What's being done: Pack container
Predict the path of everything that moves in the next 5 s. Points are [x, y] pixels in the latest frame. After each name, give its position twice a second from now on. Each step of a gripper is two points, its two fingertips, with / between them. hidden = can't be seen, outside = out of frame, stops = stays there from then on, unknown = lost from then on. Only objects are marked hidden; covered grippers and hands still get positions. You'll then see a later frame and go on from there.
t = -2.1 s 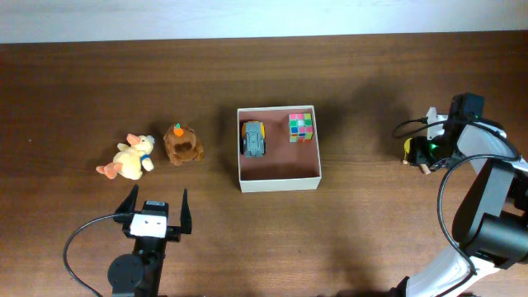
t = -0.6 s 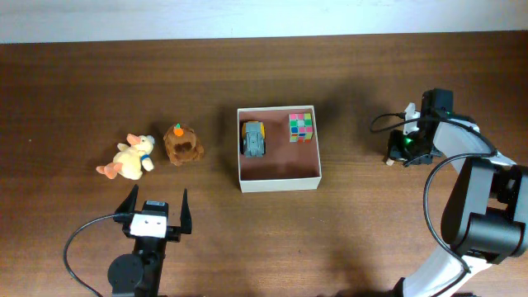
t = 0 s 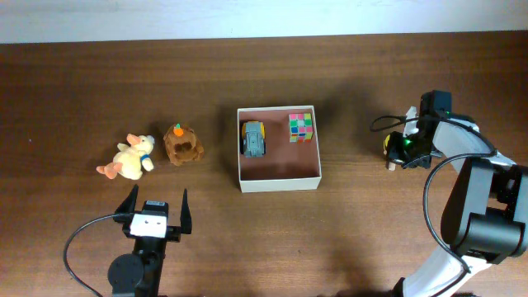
yellow wooden rattle drum: [393, 150] [395, 144] [378, 118] [332, 107] [296, 110] [273, 115] [273, 123] [276, 131] [276, 138] stops
robot's right gripper: [389, 160]/[392, 161] [392, 155]/[395, 156] [383, 127]/[386, 127] [325, 124]/[328, 123] [286, 125]/[289, 124] [273, 131]/[276, 130] [276, 131]/[280, 130] [277, 135]/[284, 133] [265, 135]/[294, 128] [311, 95]/[352, 91] [431, 92]/[474, 108]

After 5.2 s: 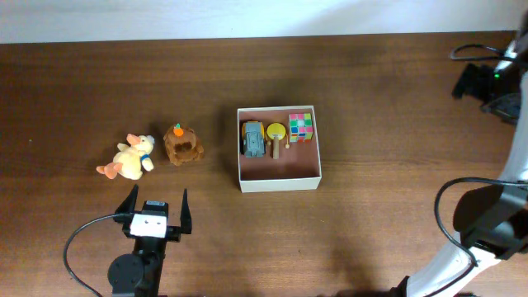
brown capybara plush: [183, 145] [183, 145] [183, 145] [183, 145] [183, 145] [183, 145] [183, 145] [183, 145] [183, 145] [182, 141] [214, 139]
robot's left gripper: [139, 186]/[184, 190] [139, 183]/[185, 188] [129, 137]/[176, 141] [173, 135]/[206, 137] [171, 130]/[199, 131] [171, 128]/[200, 130] [167, 135]/[196, 135] [170, 132]/[193, 131] [180, 131]/[181, 131] [178, 128]/[180, 128] [187, 113]/[188, 113]

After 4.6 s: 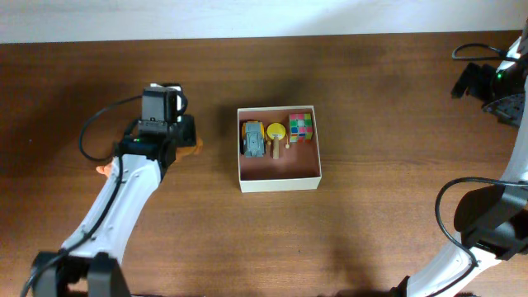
brown capybara plush: [182, 140] [222, 139] [262, 138] [287, 140] [292, 147] [296, 154] [296, 157] stops
robot's left gripper: [177, 123]/[178, 123] [199, 115]/[201, 115] [263, 132]/[264, 133] [294, 131]/[295, 132] [290, 132]/[291, 133] [298, 143]/[299, 143] [292, 142]/[315, 149] [289, 149]/[312, 157] [282, 153]/[303, 160] [283, 152]/[303, 160] [288, 147]/[306, 154]

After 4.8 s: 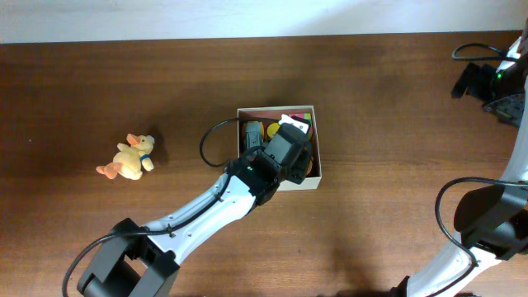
brown capybara plush: [297, 160] [297, 159] [297, 158] [299, 154] [306, 149] [314, 157] [310, 154] [300, 155] stops
robot's left gripper: [286, 148]/[306, 155] [295, 150]/[299, 151] [300, 145]/[301, 146] [303, 137]/[304, 137] [316, 130]/[317, 130] [312, 134]/[312, 134] [308, 132]/[308, 132] [302, 128]/[305, 130] [295, 123]/[313, 134] [271, 141]/[299, 142] [238, 145]/[276, 147]

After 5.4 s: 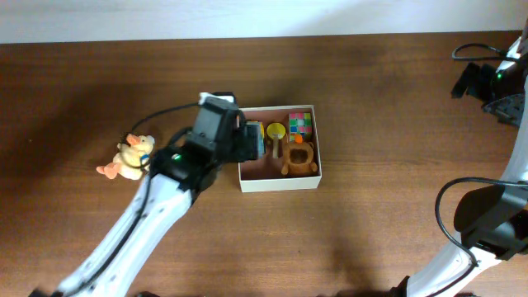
yellow duck plush: [129, 158] [129, 158] [129, 158] [130, 158] [133, 159] [136, 155] [160, 134] [215, 124] [267, 141] [271, 153] [267, 163]
robot's left gripper: [209, 135]/[250, 134] [141, 156]/[183, 143] [126, 164]/[163, 147] [116, 163]/[147, 143] [118, 167]/[146, 150] [130, 161]/[135, 158] [154, 139]/[159, 137] [203, 114]/[208, 115] [262, 140]/[266, 144] [256, 145]/[266, 153] [244, 147]/[273, 168]

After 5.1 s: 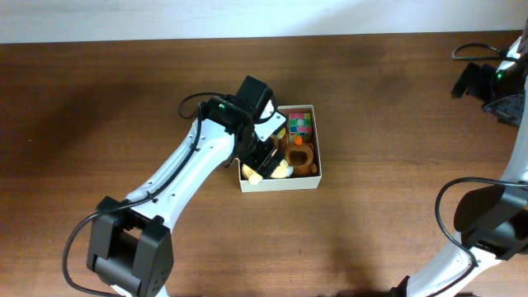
brown capybara plush: [299, 158] [299, 158] [299, 158] [298, 161] [297, 161] [297, 161] [297, 162] [297, 162] [285, 152] [275, 143] [280, 144]
yellow duck plush: [266, 165] [266, 165] [266, 165] [263, 167] [261, 167] [262, 167] [262, 167] [262, 167] [250, 155] [240, 143] [243, 145]
white open box: [279, 148] [279, 148] [279, 148] [279, 148] [279, 148] [279, 148] [279, 148] [279, 148] [268, 138] [258, 129] [261, 130]
grey and yellow toy truck: hidden hidden hidden hidden hidden [253, 139] hidden [253, 138] [244, 127] [235, 118] [238, 120]
robot's left gripper: [244, 147]/[275, 169] [260, 154]/[278, 168] [262, 160]/[276, 167] [259, 167]/[273, 174] [263, 162]/[275, 167] [267, 142]/[291, 154] [287, 147]/[310, 162] [286, 150]/[308, 165] [272, 142]/[294, 157] [265, 137]/[288, 150] [274, 139]/[297, 152]

